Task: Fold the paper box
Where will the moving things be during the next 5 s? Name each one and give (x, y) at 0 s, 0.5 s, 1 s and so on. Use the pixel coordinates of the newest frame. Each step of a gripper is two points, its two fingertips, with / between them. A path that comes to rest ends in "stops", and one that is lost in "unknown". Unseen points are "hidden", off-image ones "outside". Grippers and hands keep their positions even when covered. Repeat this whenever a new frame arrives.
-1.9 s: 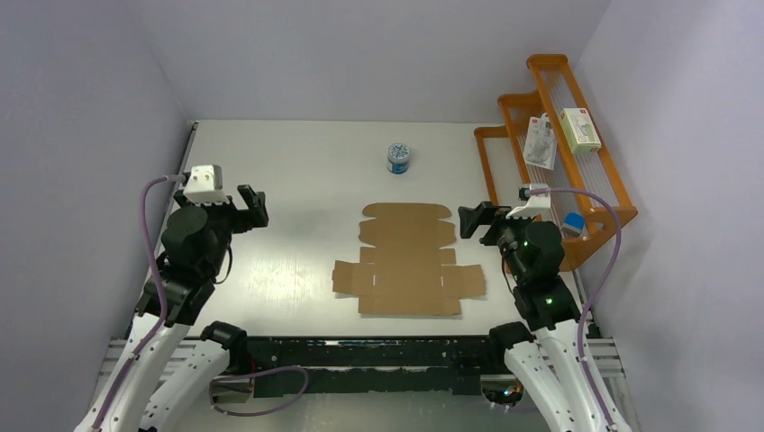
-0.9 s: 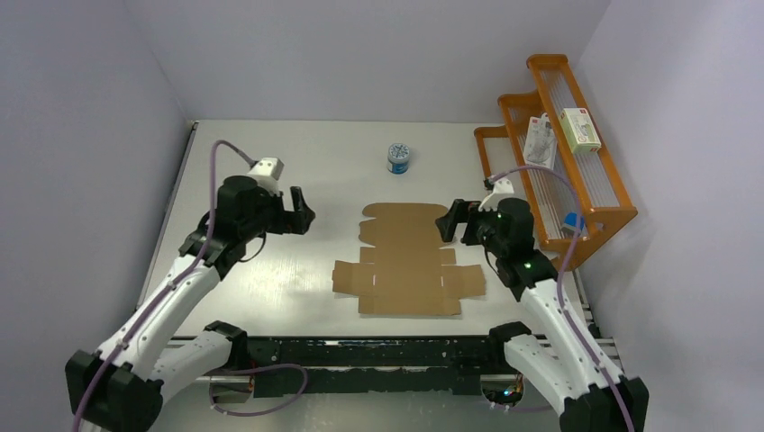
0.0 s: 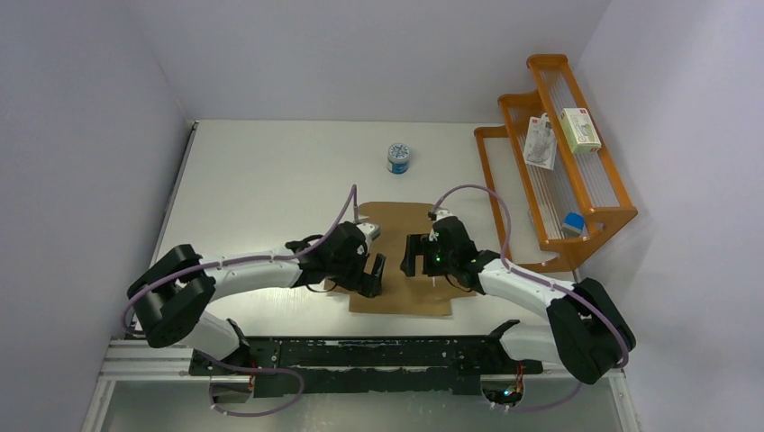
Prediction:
brown cardboard box blank: (401, 260) (385, 260) (377, 259) (377, 259) (367, 260) (358, 260) (355, 259) (356, 260) (363, 264) (375, 267) (375, 267)
robot's left gripper: (354, 280)/(381, 291) (321, 256)/(351, 264) (333, 255)/(363, 262) (329, 268)/(359, 273) (325, 236)/(355, 239) (331, 209)/(361, 211) (304, 248)/(335, 246) (316, 239)/(346, 239) (356, 217)/(384, 222) (352, 202)/(380, 205) (293, 231)/(323, 225)
robot's right gripper: (402, 266)/(431, 264) (383, 268)/(410, 262) (387, 221)/(412, 217) (382, 222)/(407, 218) (392, 249)/(417, 244) (383, 270)/(409, 259) (378, 251)/(405, 239) (386, 274)/(410, 262) (378, 307)/(400, 296) (379, 265)/(406, 252) (372, 230)/(399, 221)

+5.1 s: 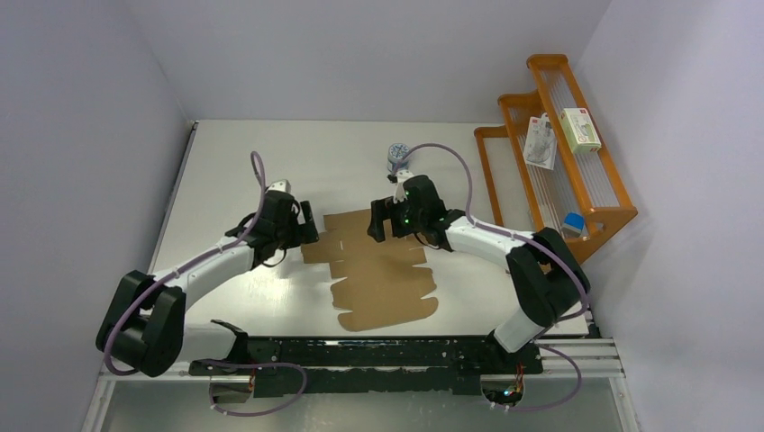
robot's left gripper: (286, 239)/(316, 232) (301, 248)/(319, 244) (311, 246)/(313, 245) (315, 232)/(315, 232) (317, 232)/(317, 232) (314, 238)/(314, 238) (309, 238)/(309, 238) (312, 233)/(312, 233) (319, 224)/(319, 224) (318, 226)/(318, 226) (317, 239)/(322, 239)
robot's right gripper: (369, 231)/(395, 222) (368, 237)/(394, 228) (369, 240)/(394, 232) (365, 199)/(387, 185) (365, 211)/(377, 198) (367, 223)/(372, 216) (368, 228)/(369, 225) (372, 224)/(372, 223) (376, 208)/(376, 207) (375, 201)/(375, 200) (381, 216)/(381, 215)

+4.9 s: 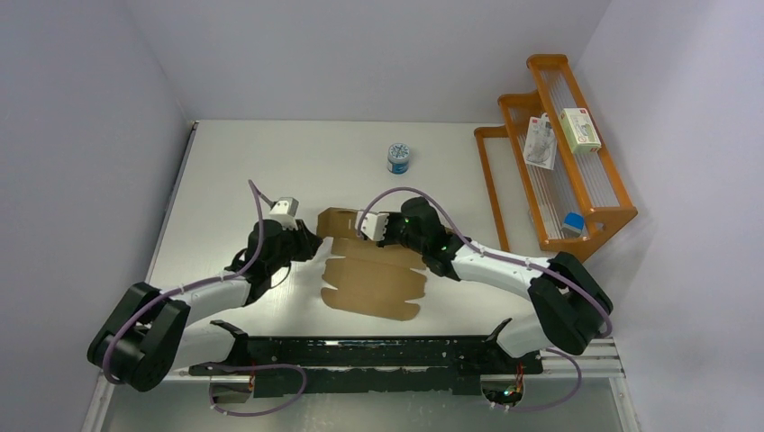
brown cardboard box blank: (378, 261) (376, 261) (374, 261) (375, 261) (378, 269) (377, 278) (375, 284) stops
robot's left gripper: (317, 239)/(321, 239) (310, 246)/(325, 246) (320, 250)/(335, 249) (333, 244)/(341, 246) (342, 248)/(348, 250) (333, 246)/(339, 248) (319, 223)/(321, 223) (327, 239)/(328, 239) (336, 243)/(338, 244) (322, 230)/(331, 231) (299, 224)/(316, 223)
robot's right gripper: (381, 216)/(381, 215) (378, 217)/(378, 216) (376, 217)/(376, 217) (377, 218)/(377, 218) (374, 225)/(374, 224) (371, 238)/(371, 237) (370, 243)/(370, 242) stops

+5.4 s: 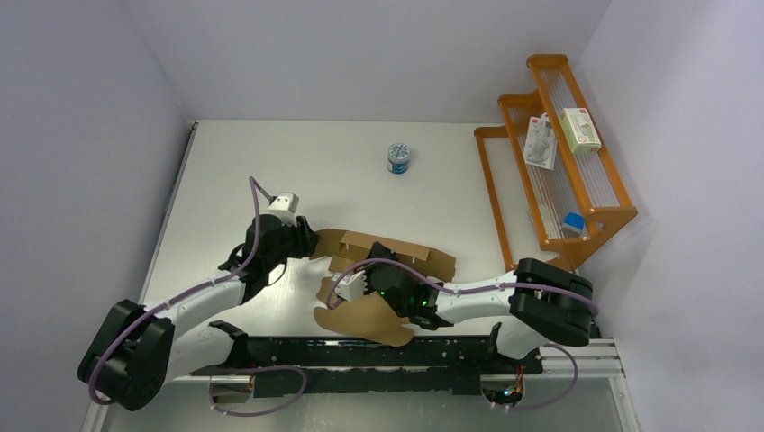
robot's left gripper: (307, 234)/(318, 235) (322, 239)/(322, 239) (334, 251)/(334, 251) (342, 261)/(342, 261) (342, 268)/(346, 270) (315, 241)/(333, 246) (308, 250)/(325, 253) (331, 261)/(345, 267) (336, 257)/(351, 263) (337, 254)/(352, 261) (340, 251)/(353, 256)

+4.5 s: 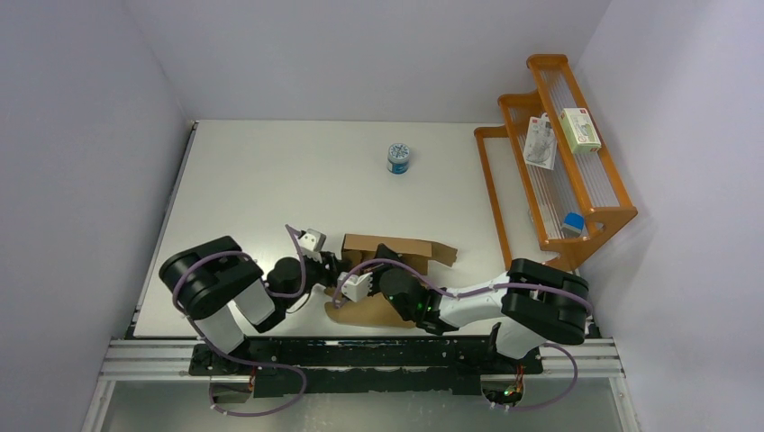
brown cardboard box blank: (384, 279) (382, 279) (377, 277) (375, 273) (376, 270) (378, 267) (380, 261) (385, 252) stops
robot's left gripper: (337, 254)/(352, 261) (340, 251)/(353, 257) (338, 251)/(349, 255) (337, 250)/(347, 254) (337, 249)/(347, 253) (337, 237)/(347, 241) (338, 233)/(348, 237) (330, 220)/(340, 224) (336, 200)/(347, 204) (335, 191)/(346, 195) (329, 190)/(339, 194)
robot's right gripper: (378, 247)/(378, 246) (377, 247)/(377, 246) (372, 258)/(374, 245) (364, 225)/(377, 205) (348, 229)/(360, 212) (351, 234)/(360, 219) (357, 218)/(368, 203) (370, 200)/(384, 186) (413, 204)/(426, 195) (423, 216)/(432, 210) (422, 222)/(423, 222)

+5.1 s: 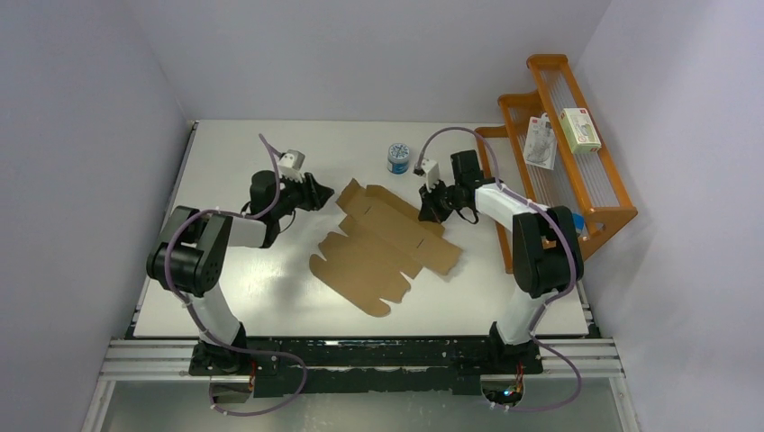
brown cardboard box blank: (382, 247) (381, 246) (384, 247) (391, 247) (391, 250) (389, 252) (388, 256) (389, 260) (390, 264) stops
robot's left gripper: (324, 189)/(334, 191) (322, 189)/(330, 191) (331, 201)/(336, 203) (339, 215)/(343, 218) (348, 217)/(353, 221) (349, 225)/(353, 229) (346, 229)/(351, 234) (338, 229)/(346, 236) (329, 232)/(337, 236) (329, 227)/(337, 232) (341, 236)/(347, 241)
robot's right gripper: (419, 218)/(419, 218) (409, 207)/(409, 207) (408, 206)/(408, 206) (409, 206)/(409, 205) (409, 214)/(409, 214) (406, 220)/(406, 220) (405, 227)/(405, 227) stops

